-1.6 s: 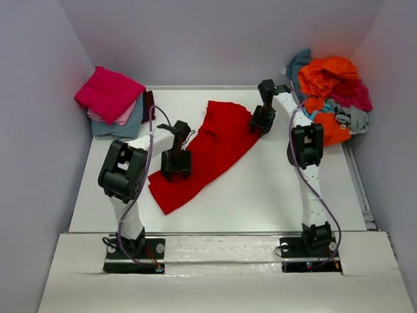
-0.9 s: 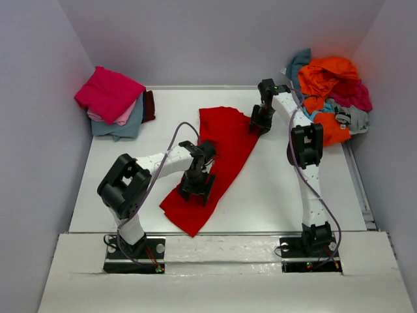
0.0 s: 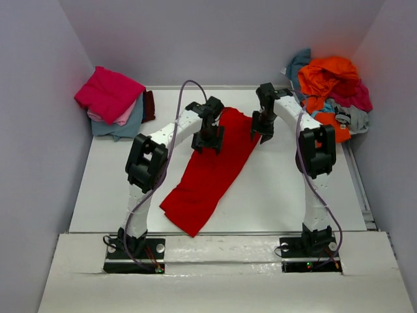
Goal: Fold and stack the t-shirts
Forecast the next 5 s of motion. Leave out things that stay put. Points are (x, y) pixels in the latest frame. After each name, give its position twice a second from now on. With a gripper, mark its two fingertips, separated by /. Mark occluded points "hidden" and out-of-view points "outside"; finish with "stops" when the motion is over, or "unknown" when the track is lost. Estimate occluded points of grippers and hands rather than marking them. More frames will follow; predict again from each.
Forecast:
red t-shirt: (211, 168) (210, 168) (209, 168) (208, 168) (204, 167) (205, 167) (205, 166) (207, 165) (209, 162) (211, 160) (212, 159)
left gripper: (199, 153)/(218, 155) (191, 144)/(209, 145) (183, 136)/(201, 136) (180, 136)/(197, 136) (173, 136)/(190, 134) (174, 136)/(191, 135) (175, 136)/(193, 136) (176, 136)/(194, 136) (178, 132)/(196, 132) (179, 131)/(197, 131) (173, 146)/(193, 147)
right gripper: (252, 140)/(262, 143) (240, 153)/(251, 154) (229, 165)/(240, 165) (227, 166)/(238, 166) (227, 167)/(237, 168) (229, 159)/(240, 160) (231, 150)/(242, 152) (233, 142)/(243, 144) (233, 137)/(243, 139) (232, 138)/(243, 140) (227, 154)/(238, 154)

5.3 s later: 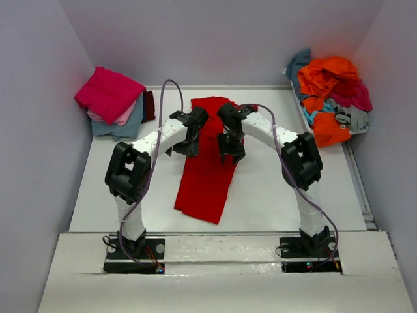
left gripper: (169, 156)/(190, 157) (172, 170)/(194, 171) (175, 180)/(197, 182) (179, 188)/(199, 193) (182, 197)/(201, 204) (191, 200)/(209, 210) (204, 201)/(219, 214) (210, 193)/(227, 205) (216, 181)/(235, 191) (193, 174)/(215, 178) (178, 186)/(200, 189)
right gripper: (223, 164)/(235, 164) (216, 169)/(229, 168) (217, 163)/(229, 163) (224, 148)/(235, 150) (230, 134)/(241, 137) (232, 128)/(242, 132) (231, 127)/(241, 131) (233, 124)/(244, 129) (238, 120)/(249, 125) (238, 134)/(250, 136) (232, 163)/(245, 164)

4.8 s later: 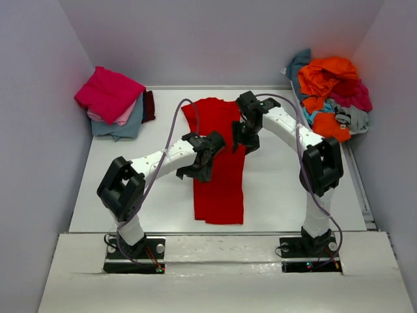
left gripper: (180, 179)/(203, 182) (175, 196)/(196, 198) (175, 200)/(196, 201) (177, 203)/(197, 203) (174, 205)/(195, 205) (162, 187)/(182, 182) (157, 182)/(178, 176) (155, 181)/(176, 176) (154, 181)/(175, 176) stops
right gripper: (234, 153)/(246, 154) (231, 177)/(243, 177) (220, 165)/(233, 164) (220, 191)/(233, 190) (213, 202)/(224, 200) (206, 217)/(216, 214) (205, 224)/(215, 221) (206, 222)/(211, 220) stops

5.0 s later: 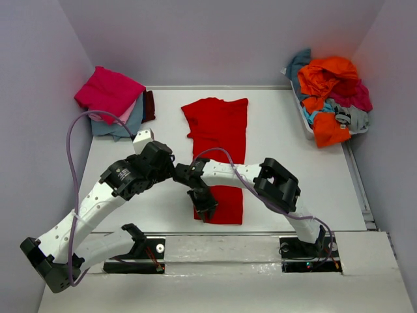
left gripper: (151, 182)/(172, 177) (151, 182)/(172, 177) (151, 183)/(172, 177) (158, 184)/(176, 177) (165, 185)/(180, 178) (169, 187)/(182, 180) (172, 189)/(184, 183) (189, 195)/(203, 188) (177, 172)/(194, 186) (173, 166)/(187, 189) (180, 167)/(192, 193)
right gripper: (203, 221)/(210, 218) (203, 221)/(210, 218) (207, 222)/(209, 220) (210, 222)/(213, 220) (214, 222)/(217, 220) (222, 221)/(225, 220) (231, 220)/(233, 219) (237, 217)/(240, 215) (223, 210)/(228, 209) (220, 209)/(225, 208) (232, 208)/(238, 208)

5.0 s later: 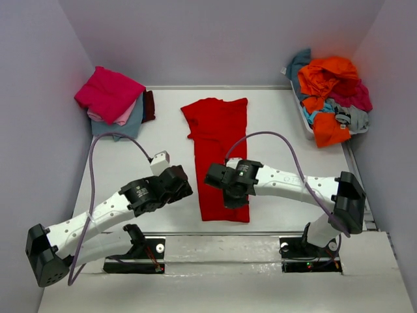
left gripper: (180, 167)/(192, 193) (188, 167)/(197, 194) (192, 173)/(201, 196) (194, 177)/(203, 199) (194, 178)/(203, 200) (193, 179)/(202, 201) (192, 182)/(201, 203) (192, 184)/(201, 205) (193, 191)/(204, 209) (198, 197)/(209, 215) (201, 198)/(212, 216)
right gripper: (231, 208)/(238, 207) (242, 214)/(249, 213) (242, 212)/(248, 211) (231, 211)/(239, 210) (243, 210)/(252, 210) (243, 213)/(253, 213) (228, 216)/(240, 215) (222, 216)/(245, 215) (232, 217)/(257, 220) (242, 221)/(265, 225) (240, 220)/(263, 224)

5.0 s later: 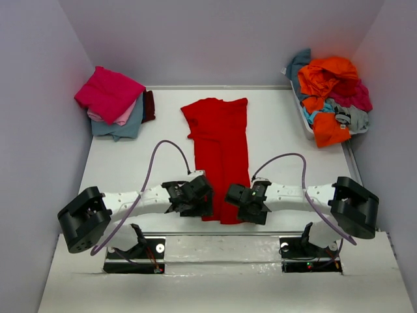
red t-shirt: (220, 159) (220, 159) (220, 159) (220, 159) (220, 159) (220, 159) (220, 162) (218, 170) (216, 179) (215, 171) (214, 164)
left gripper: (201, 198)/(212, 216) (202, 202)/(212, 218) (203, 204)/(214, 220) (205, 205)/(215, 220) (207, 208)/(215, 219) (208, 215)/(213, 220) (208, 224)/(211, 226) (208, 234)/(211, 236) (208, 245)/(211, 247) (202, 226)/(205, 227) (196, 206)/(198, 207)
right gripper: (240, 220)/(263, 224) (240, 218)/(260, 221) (244, 213)/(266, 218) (243, 214)/(265, 219) (243, 215)/(261, 218) (245, 215)/(255, 217) (247, 219)/(251, 220) (249, 227)/(253, 227) (250, 235)/(254, 235) (249, 220)/(253, 221) (247, 205)/(251, 206)

